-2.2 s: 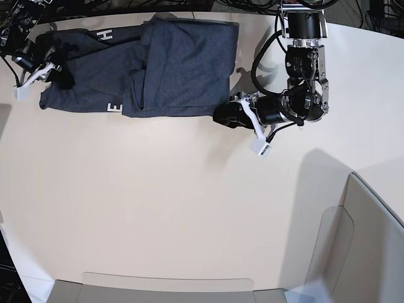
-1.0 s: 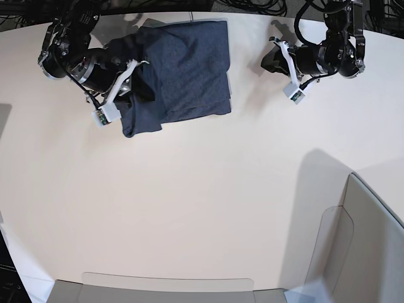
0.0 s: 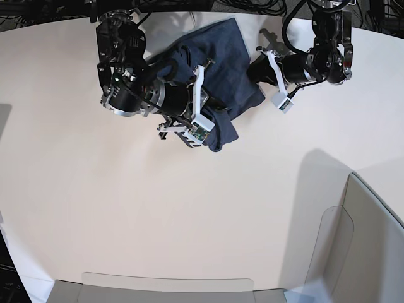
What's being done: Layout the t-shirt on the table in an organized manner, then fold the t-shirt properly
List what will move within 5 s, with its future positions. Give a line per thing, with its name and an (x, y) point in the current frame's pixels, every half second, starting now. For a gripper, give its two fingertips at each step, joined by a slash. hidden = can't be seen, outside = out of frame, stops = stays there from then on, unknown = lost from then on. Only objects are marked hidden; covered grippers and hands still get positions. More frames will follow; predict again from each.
navy t-shirt with white lettering: (211, 82) (205, 89) (202, 92) (204, 90) (208, 93) (208, 94) (206, 94) (206, 94) (205, 95) stops
robot's left gripper: (251, 67)/(251, 67) (250, 75)/(250, 75) (250, 74)/(250, 74) (247, 77)/(247, 77) (247, 77)/(247, 77) (247, 78)/(247, 78) (247, 78)/(247, 78) (247, 79)/(247, 78) (247, 80)/(247, 80) (258, 92)/(258, 92) (271, 113)/(271, 113)
robot's right gripper: (218, 103)/(217, 105) (201, 116)/(199, 118) (183, 140)/(181, 142) (215, 114)/(214, 116) (231, 93)/(228, 99) (252, 90)/(244, 107) (213, 164)/(207, 169) (199, 115)/(198, 115) (233, 81)/(232, 81) (224, 138)/(224, 138) (178, 130)/(177, 130)

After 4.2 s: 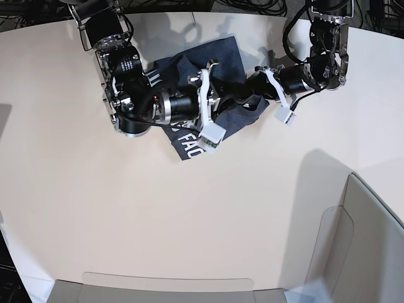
navy t-shirt with white lettering: (205, 95) (204, 96) (203, 97) (202, 97) (199, 100) (197, 100) (192, 100) (185, 100) (185, 100) (145, 101) (73, 104)
robot's left gripper: (247, 81)/(247, 81) (281, 101)/(281, 101) (261, 110)/(261, 110) (204, 56)/(204, 56) (209, 46)/(209, 46) (214, 59)/(214, 59) (239, 92)/(239, 92) (230, 102)/(230, 102) (256, 109)/(256, 108) (268, 102)/(268, 102) (269, 103)/(269, 103)
robot's right gripper: (246, 89)/(245, 89) (185, 152)/(185, 152) (185, 129)/(185, 129) (199, 187)/(199, 187) (201, 153)/(200, 153) (165, 129)/(165, 129) (152, 95)/(151, 95) (117, 104)/(117, 105) (183, 117)/(183, 118) (178, 88)/(178, 88) (54, 90)/(53, 90)

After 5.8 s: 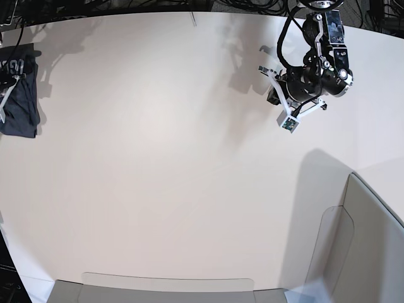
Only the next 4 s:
robot's left gripper: (268, 101)/(268, 101) (269, 105)/(269, 105) (269, 83)/(269, 83) (295, 52)/(294, 52) (331, 8)/(331, 8) outside outside outside outside
robot's right gripper: (6, 86)/(6, 86) (13, 112)/(13, 112) (44, 80)/(44, 80) (57, 35)/(57, 35) outside outside outside outside (149, 1)/(149, 1)

